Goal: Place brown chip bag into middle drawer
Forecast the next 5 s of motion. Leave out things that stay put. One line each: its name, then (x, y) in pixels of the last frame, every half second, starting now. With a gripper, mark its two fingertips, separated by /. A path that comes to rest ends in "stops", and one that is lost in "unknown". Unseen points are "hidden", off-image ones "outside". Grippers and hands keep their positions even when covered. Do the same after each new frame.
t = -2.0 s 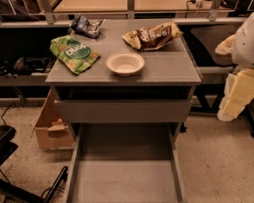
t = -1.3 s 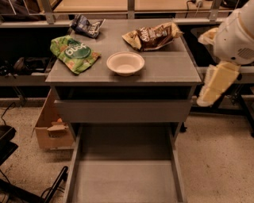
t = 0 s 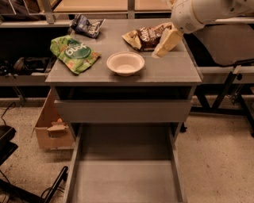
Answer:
brown chip bag: (152, 37) (152, 37) (152, 37) (152, 37) (152, 37) (152, 36) (152, 34) (153, 35) (153, 35) (155, 28) (164, 15)
robot gripper: (165, 0)/(155, 56) (155, 0)/(146, 52) (150, 1)/(138, 48) (150, 8)/(137, 50) (151, 14)/(138, 51) (146, 22)/(137, 47) (143, 29)/(139, 42) (142, 30)/(139, 39) (142, 31)/(139, 38) (144, 17)/(141, 24) outside

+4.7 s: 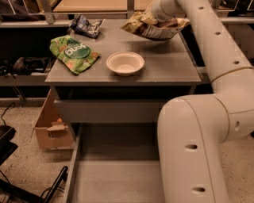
brown chip bag: (155, 25) (168, 9) hidden hidden hidden (183, 55) (181, 80) (175, 87) (162, 114) (141, 148) (127, 169)
robot gripper: (145, 13)/(142, 19) outside outside outside outside (180, 33)/(178, 43) (187, 62)/(182, 73) (180, 68)/(176, 78) (166, 96)/(162, 105) (149, 134)/(145, 143) (134, 158)/(130, 165)

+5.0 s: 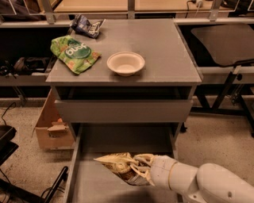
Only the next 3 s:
brown chip bag: (127, 169) (120, 167) (113, 166) (115, 176) (117, 187) stops
robot gripper: (134, 158)/(130, 165) (126, 157)/(123, 164) (118, 155)/(115, 162) (122, 147)/(114, 172) (126, 139)/(113, 182) (131, 129)/(116, 182) (138, 111)/(125, 169)

